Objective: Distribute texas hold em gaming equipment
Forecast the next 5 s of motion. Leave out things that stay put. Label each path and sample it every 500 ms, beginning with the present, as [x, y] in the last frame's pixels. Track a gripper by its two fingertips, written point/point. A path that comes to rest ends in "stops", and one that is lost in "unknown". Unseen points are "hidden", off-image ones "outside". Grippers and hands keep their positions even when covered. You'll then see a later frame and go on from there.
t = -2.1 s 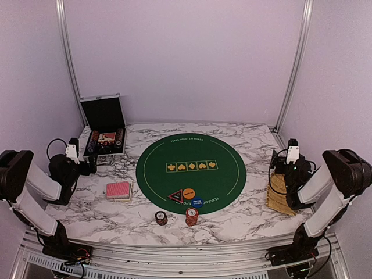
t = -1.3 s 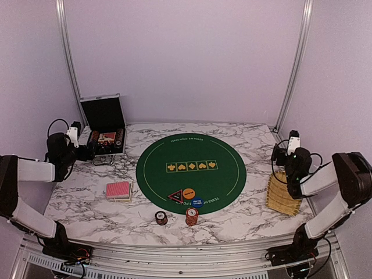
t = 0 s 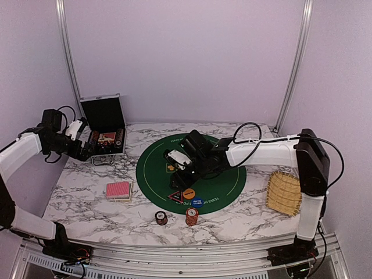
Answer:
black and red triangular all-in marker: [176, 196] [176, 196] [176, 196] [173, 195] [167, 190] [154, 179] [150, 172] stops
robot's left gripper: [78, 146]/[94, 153] [80, 143]/[95, 150] [83, 145]/[98, 151] [84, 144]/[99, 150] [84, 144]/[99, 150] [84, 144]/[98, 151] [86, 144]/[100, 150] stops
robot's right gripper: [171, 186]/[181, 178] [172, 194]/[179, 188] [175, 200]/[183, 193] [177, 203]/[183, 198] [170, 196]/[175, 191] [158, 183]/[162, 180] [154, 176]/[158, 174] [162, 179]/[176, 171] [181, 194]/[196, 184] [185, 197]/[196, 189] [186, 191]/[195, 186]

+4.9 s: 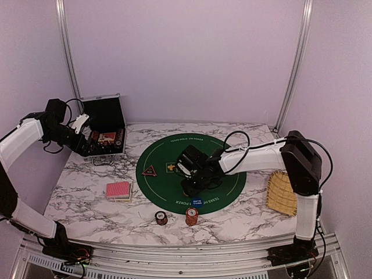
orange big blind button: [189, 191] [189, 191] hidden [189, 191] hidden [188, 186] hidden hidden hidden [187, 145] [187, 145]
robot's right gripper: [186, 192]/[195, 187] [187, 181]/[198, 175] [184, 192]/[198, 184] [186, 196]/[198, 189] [186, 195]/[196, 190] [188, 187]/[196, 183] [187, 168]/[194, 165] [187, 154]/[193, 152] [187, 148]/[194, 147] [181, 164]/[195, 157] [185, 191]/[196, 182]

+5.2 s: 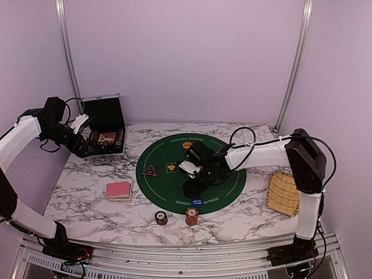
blue small blind button: [197, 202] [197, 202] hidden hidden [214, 197] [215, 198] stops
robot's right gripper: [185, 196]/[196, 186] [191, 202]/[202, 191] [202, 201]/[210, 192] [201, 199]/[211, 190] [201, 195]/[209, 189] [210, 197]/[218, 191] [192, 193]/[206, 180] [186, 215]/[199, 197] [184, 220]/[195, 205] [186, 220]/[194, 208] [187, 217]/[192, 209]

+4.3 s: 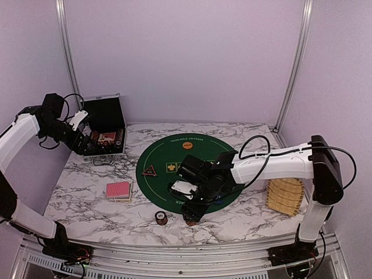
robot's right gripper: [185, 220]/[195, 207] [187, 217]/[193, 209] [187, 217]/[192, 209] [181, 202]/[187, 194] [192, 156]/[200, 153] [196, 148]/[203, 146] [196, 149]/[202, 147] [194, 149]/[204, 146] [195, 140]/[208, 136] [178, 184]/[194, 170] [181, 216]/[195, 199]

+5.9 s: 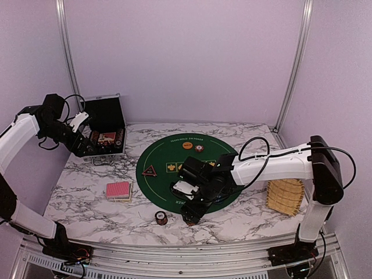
robot's right gripper: [185, 221]/[197, 206] [185, 221]/[196, 208] [187, 220]/[196, 209] [188, 218]/[194, 211] [179, 206]/[185, 199] [150, 189]/[156, 183] [146, 187]/[153, 182] [148, 189]/[156, 182] [146, 179]/[155, 172] [169, 196]/[183, 181] [184, 221]/[196, 205]

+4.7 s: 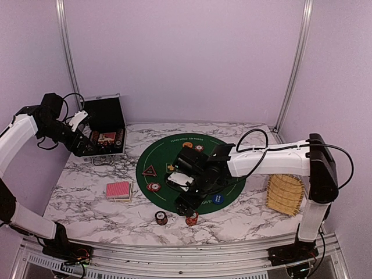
small stack of red poker chips: [192, 216] hidden hidden hidden hidden hidden [228, 193] stops
robot's right gripper: [179, 214]/[192, 198] [184, 221]/[196, 205] [184, 222]/[194, 209] [186, 221]/[194, 211] [188, 219]/[193, 213] [191, 202]/[197, 197] [223, 194]/[230, 191] [223, 192]/[230, 190] [223, 192]/[234, 188] [200, 178]/[215, 170] [154, 206]/[168, 189]

